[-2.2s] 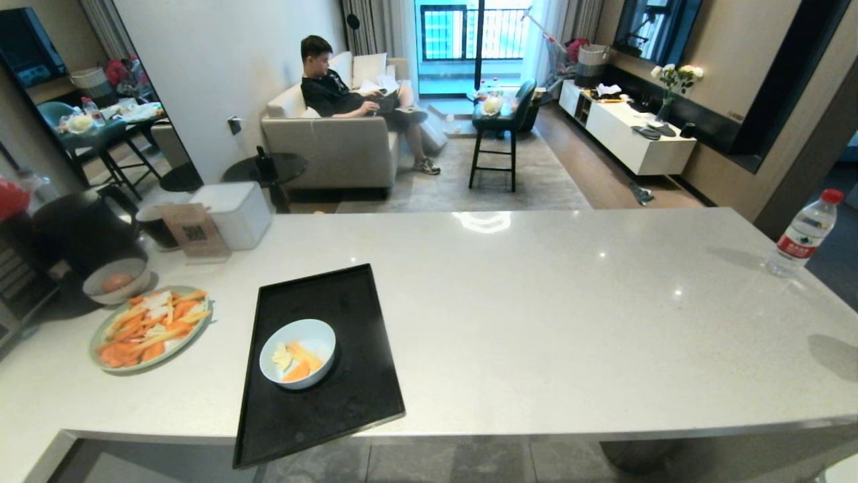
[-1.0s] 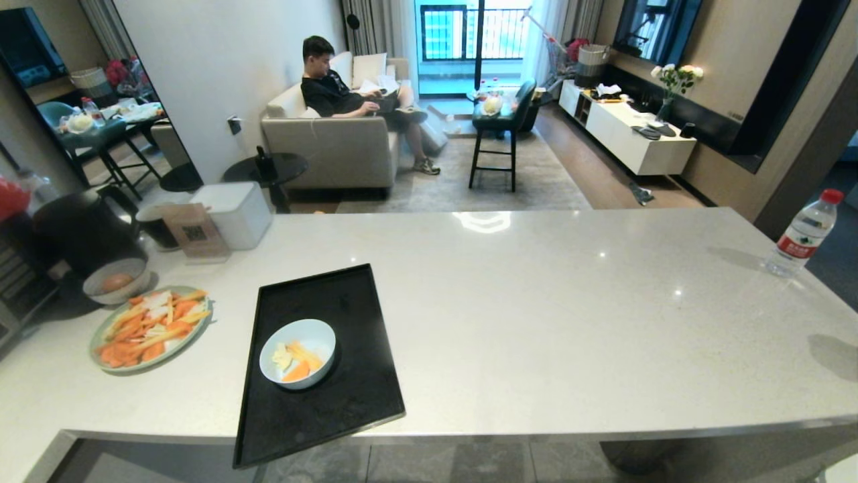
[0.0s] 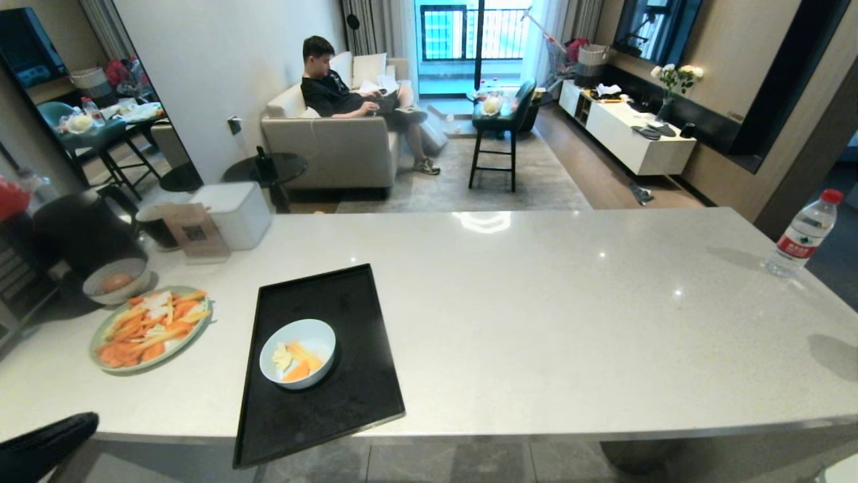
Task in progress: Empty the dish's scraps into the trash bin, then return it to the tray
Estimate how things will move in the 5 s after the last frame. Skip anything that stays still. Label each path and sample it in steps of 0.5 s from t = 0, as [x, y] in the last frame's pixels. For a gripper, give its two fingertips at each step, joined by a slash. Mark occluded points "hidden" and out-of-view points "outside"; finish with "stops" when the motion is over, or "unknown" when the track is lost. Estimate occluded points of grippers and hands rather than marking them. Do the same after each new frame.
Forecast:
robot's left gripper: [99, 418]/[101, 419] [210, 338]/[243, 345] [240, 323]/[288, 329] [242, 322]/[295, 328] [225, 328]/[281, 332] [219, 348]/[276, 351] [220, 364]/[277, 367] stops

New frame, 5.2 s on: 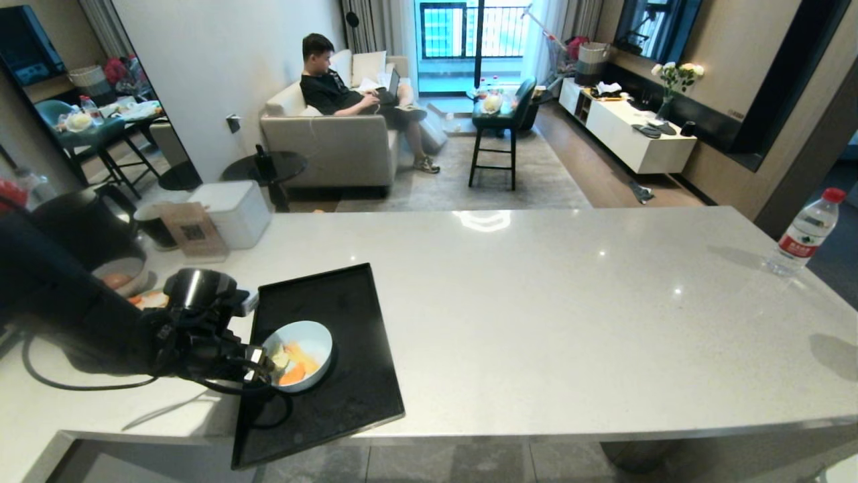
light blue bowl with food scraps: [295, 357] [287, 359] [285, 360] [288, 360] [286, 356] [272, 378] [280, 385] [280, 387] [260, 397] [226, 432] [205, 460]
robot's left gripper: [229, 362]/[274, 368] [253, 363]/[255, 364] [257, 362]/[259, 362] [262, 353]/[264, 353] [259, 346]/[260, 347] [246, 368]/[247, 368] [260, 369]/[262, 369] [259, 379]/[261, 380] [235, 380]/[237, 380] [185, 442]/[187, 442] outside

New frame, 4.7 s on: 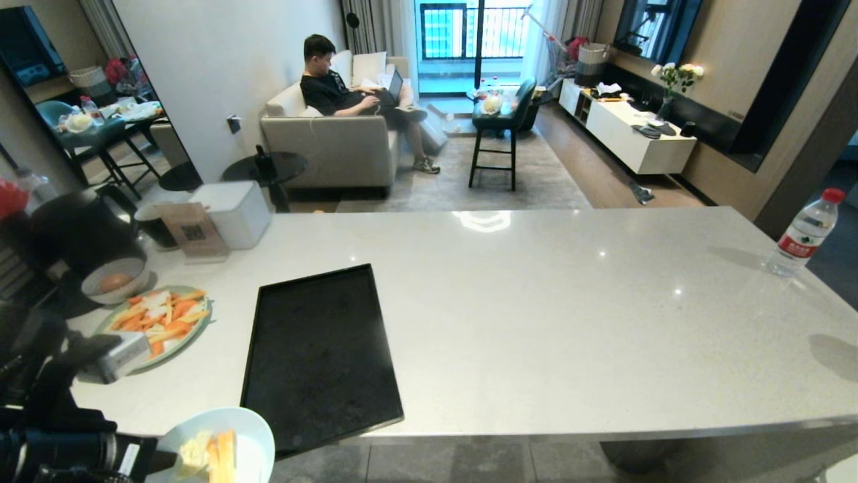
light blue bowl with food scraps: [210, 453] [200, 466] [195, 472] [189, 473] [196, 472] stops
robot's left gripper: [172, 459]/[175, 459] outside outside outside outside outside outside outside outside stops

